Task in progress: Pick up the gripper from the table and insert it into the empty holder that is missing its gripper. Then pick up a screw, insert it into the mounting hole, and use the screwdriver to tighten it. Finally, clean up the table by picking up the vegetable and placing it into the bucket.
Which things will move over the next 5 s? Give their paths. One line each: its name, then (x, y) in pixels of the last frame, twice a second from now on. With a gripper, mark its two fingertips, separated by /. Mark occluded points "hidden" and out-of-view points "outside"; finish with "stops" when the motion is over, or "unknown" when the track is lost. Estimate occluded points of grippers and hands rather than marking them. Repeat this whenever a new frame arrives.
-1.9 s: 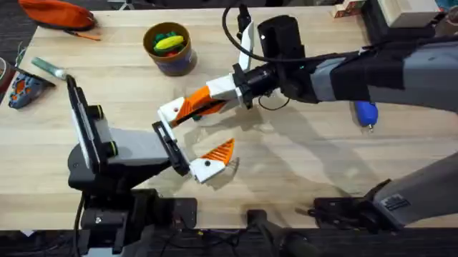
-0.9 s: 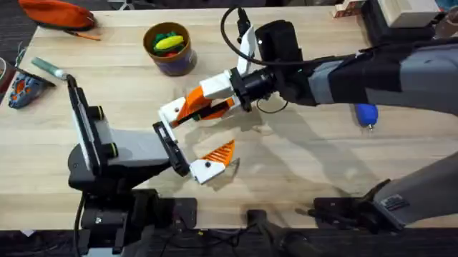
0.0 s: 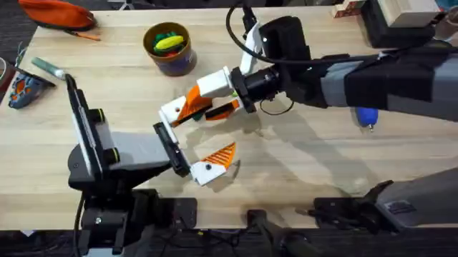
right gripper: (187, 105)/(205, 118) (187, 105)/(205, 116) (191, 99)/(211, 111) (225, 83)/(240, 92) (262, 75)/(269, 75) (268, 63)/(274, 59) (254, 63)/(260, 58) (242, 71)/(251, 64) (239, 80)/(251, 68) (238, 86)/(253, 71) (239, 90)/(254, 74)

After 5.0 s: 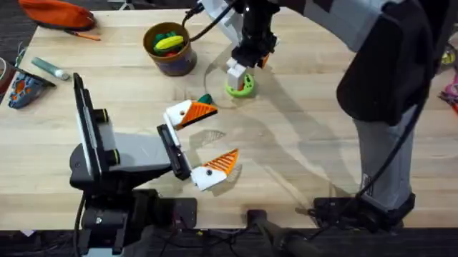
right gripper: (239, 90)/(254, 74) (237, 91)/(252, 75) (238, 91)/(253, 76) (239, 92)/(254, 78) (239, 92)/(253, 79) (239, 92)/(253, 79) (240, 92)/(252, 81) (241, 90)/(250, 82) stops

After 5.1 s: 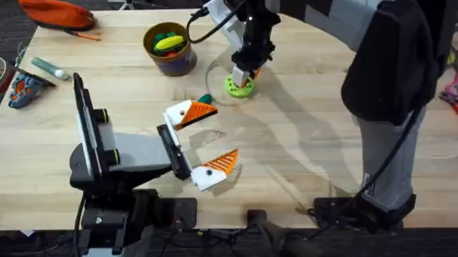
small black screw: (245, 84) (245, 84) (245, 84) (245, 84) (245, 84) (245, 84) (245, 84) (245, 84) (245, 84) (247, 77) (250, 59)
right gripper: (242, 87)/(248, 82) (243, 86)/(248, 82) (243, 87)/(247, 83) (243, 87)/(247, 83) (243, 85)/(247, 82) (245, 84)/(248, 82) (245, 84)/(248, 82) (244, 85)/(247, 83) (244, 85)/(247, 84) (245, 77)/(248, 76) (249, 59)/(252, 58)

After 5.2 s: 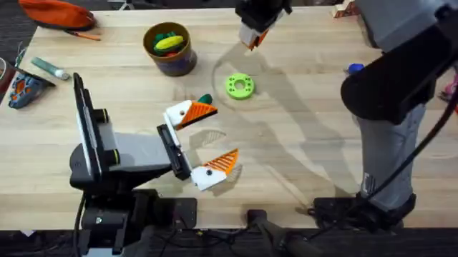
small black screw: (252, 50) (241, 29) (255, 52) hidden hidden hidden hidden hidden hidden hidden hidden
right gripper: (250, 50)/(253, 49) (240, 29)/(243, 27) (253, 52)/(256, 51) (246, 70)/(249, 68) (237, 86)/(240, 84) (219, 93)/(221, 91) (200, 101)/(203, 98) (189, 108)/(192, 106) (181, 115)/(184, 113) stops

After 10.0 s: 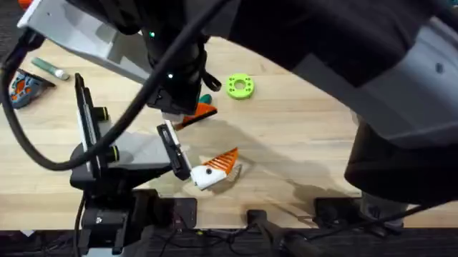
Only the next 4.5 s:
right gripper: (180, 114)/(182, 111) (180, 114)/(182, 112) (180, 114)/(182, 112) (180, 114)/(182, 112) (180, 115)/(182, 113) (180, 117)/(183, 113) (180, 121)/(185, 110) (179, 130)/(187, 104) (178, 128)/(191, 89) (182, 104)/(199, 67)

